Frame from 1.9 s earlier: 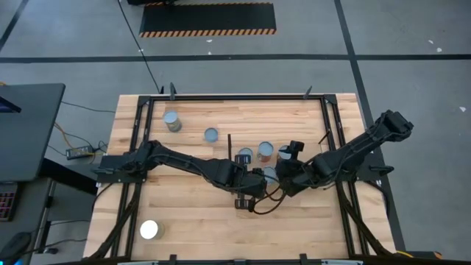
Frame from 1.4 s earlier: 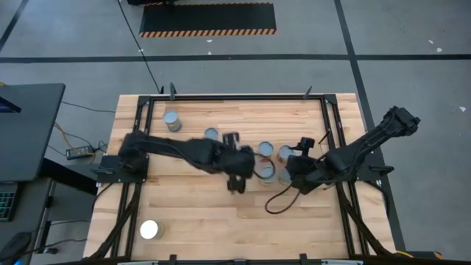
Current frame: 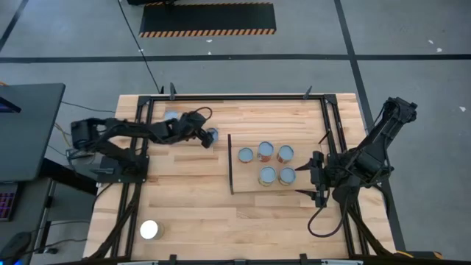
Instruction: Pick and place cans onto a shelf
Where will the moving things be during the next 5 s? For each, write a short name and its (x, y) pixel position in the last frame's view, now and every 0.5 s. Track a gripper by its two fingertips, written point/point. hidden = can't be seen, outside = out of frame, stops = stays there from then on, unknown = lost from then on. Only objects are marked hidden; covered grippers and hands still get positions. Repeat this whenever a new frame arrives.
short can with grey lid: (211, 135) (211, 135) (211, 135) (211, 135) (217, 135) (228, 139) (246, 156) (249, 161) (253, 158) (257, 155) (262, 154)
robot's left gripper: (204, 122)/(215, 132) (206, 118)/(219, 126) (208, 125)/(220, 133) (205, 133)/(217, 140) (205, 134)/(214, 141) (225, 129)/(231, 141) (249, 153)/(249, 167) (248, 160)/(249, 174) (247, 160)/(250, 174) (251, 156)/(254, 170) (259, 151)/(262, 165)
robot's right gripper: (296, 190)/(295, 170) (293, 187)/(293, 167) (293, 186)/(293, 167) (293, 186)/(293, 167) (293, 187)/(293, 168) (295, 186)/(295, 166) (303, 181)/(301, 161) stops

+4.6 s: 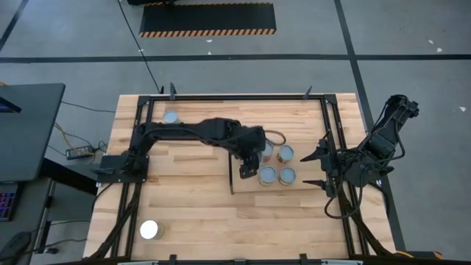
short can with grey lid: (258, 155) (262, 154) hidden hidden hidden hidden hidden hidden (247, 178) stops
robot's left gripper: (253, 152)/(256, 166) (255, 154)/(258, 168) (252, 166)/(252, 181) (247, 166)/(248, 181) (249, 167)/(251, 181) (248, 170)/(249, 184) (246, 171)/(248, 186) (246, 169)/(247, 185) (253, 164)/(254, 181) (256, 134)/(259, 150) (211, 104)/(221, 115)
robot's right gripper: (303, 181)/(301, 161) (303, 182)/(301, 161) (304, 183)/(301, 163) (304, 184)/(301, 164) (304, 184)/(301, 164) (304, 185)/(302, 165) (303, 187)/(301, 167) (304, 188)/(301, 168) (304, 188)/(301, 168) (302, 190)/(299, 170) (306, 199)/(301, 179)

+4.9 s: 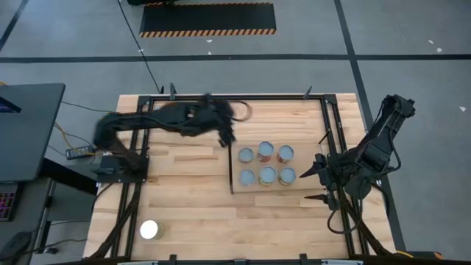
tall can with pale label: hidden (172, 121) (172, 121) (174, 122) (177, 123) (210, 115) (249, 131) (269, 145) (275, 148) (278, 144) (281, 143)
robot's left gripper: (226, 110)/(234, 123) (170, 108)/(186, 112) (163, 114)/(180, 114) (162, 115)/(178, 113) (166, 114)/(180, 113) (201, 99)/(214, 105) (245, 117)/(256, 130) (274, 138)/(284, 153) (275, 138)/(286, 153) (276, 133)/(288, 146) (276, 132)/(288, 145)
robot's right gripper: (304, 197)/(300, 177) (306, 199)/(301, 179) (306, 200)/(301, 180) (306, 200)/(301, 180) (306, 200)/(301, 180) (306, 199)/(301, 179) (305, 189)/(302, 169) (296, 170)/(299, 149) (283, 165)/(284, 142) (276, 154)/(279, 132) (273, 151)/(276, 130)

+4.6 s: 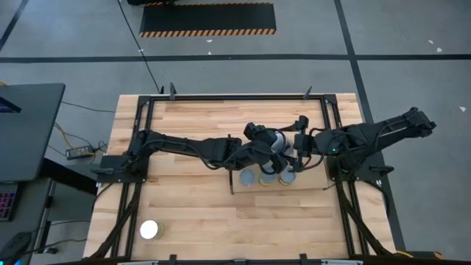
tall can with pale label: (279, 143) (281, 144) (284, 144) (289, 145) (305, 144) (302, 160) (304, 177) (301, 174) (293, 178) (288, 178) (286, 172)
robot's left gripper: (276, 132)/(288, 146) (276, 132)/(288, 145) (277, 132)/(289, 148) (262, 137)/(274, 156) (235, 146)/(249, 165) (231, 146)/(245, 164) (229, 146)/(244, 163) (237, 154)/(250, 171) (274, 172)/(280, 193) (282, 173)/(284, 195) (284, 170)/(285, 192)
robot's right gripper: (274, 153)/(277, 130) (273, 150)/(276, 131) (274, 153)/(276, 134) (284, 154)/(286, 135) (298, 149)/(302, 132) (296, 164)/(298, 148) (299, 185)/(299, 168) (297, 179)/(298, 161) (299, 190)/(294, 168) (286, 185)/(284, 162) (283, 178)/(282, 156)

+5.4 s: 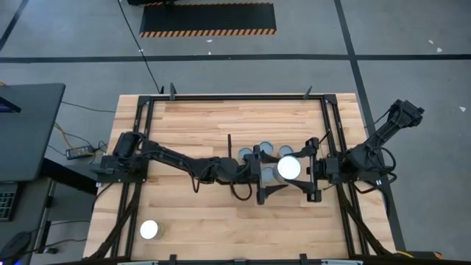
tall can with pale label: (287, 170) (286, 166) (283, 170) (280, 177) (280, 176) (280, 176) (280, 175) (300, 157) (309, 151) stops
robot's left gripper: (284, 166)/(287, 191) (285, 164)/(287, 187) (281, 165)/(283, 184) (273, 173)/(275, 191) (270, 174)/(272, 191) (269, 173)/(271, 192) (259, 173)/(260, 194) (235, 170)/(240, 191) (227, 165)/(232, 188) stops
robot's right gripper: (283, 177)/(283, 154) (281, 172)/(282, 149) (280, 174)/(282, 149) (279, 187)/(275, 164) (277, 186)/(274, 164) (277, 184)/(273, 166) (280, 186)/(276, 167) (302, 157)/(303, 140) (308, 157)/(309, 142) stops

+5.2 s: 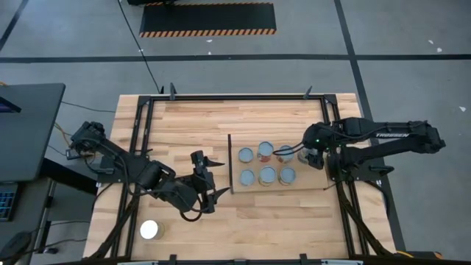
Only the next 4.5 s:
robot's left gripper: (225, 165)/(230, 187) (224, 165)/(229, 187) (205, 182)/(209, 203) (153, 221)/(167, 234) (140, 233)/(154, 242) (144, 230)/(155, 237) (136, 228)/(152, 238) (136, 234)/(152, 246) (139, 237)/(154, 249) (148, 229)/(160, 241)
robot's right gripper: (305, 157)/(309, 142) (305, 156)/(309, 140) (299, 157)/(302, 140) (290, 158)/(291, 140) (290, 162)/(290, 143) (290, 163)/(290, 144) stops

